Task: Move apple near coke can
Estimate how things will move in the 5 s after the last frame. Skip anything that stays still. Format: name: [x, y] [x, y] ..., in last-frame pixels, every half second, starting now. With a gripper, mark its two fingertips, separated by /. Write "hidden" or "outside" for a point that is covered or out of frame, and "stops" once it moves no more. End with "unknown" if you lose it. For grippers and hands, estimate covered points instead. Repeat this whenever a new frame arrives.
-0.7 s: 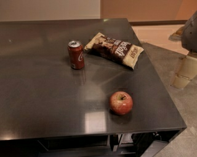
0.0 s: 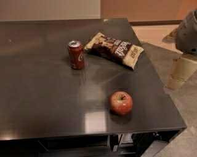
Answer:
red apple: [121, 103] [121, 103] [121, 103] [121, 103] [121, 103] [121, 105] [120, 102] [114, 93] [105, 79] [98, 70] [94, 65]
robot gripper: [169, 91]/[164, 40] [155, 103]/[148, 51] [142, 116]/[132, 63] [134, 124]/[122, 72] [130, 129]/[118, 77] [125, 121]/[118, 90] [122, 114]/[117, 90] [116, 104]/[113, 80] [105, 90]/[105, 69] [97, 80]/[99, 61] [93, 75]/[95, 56]

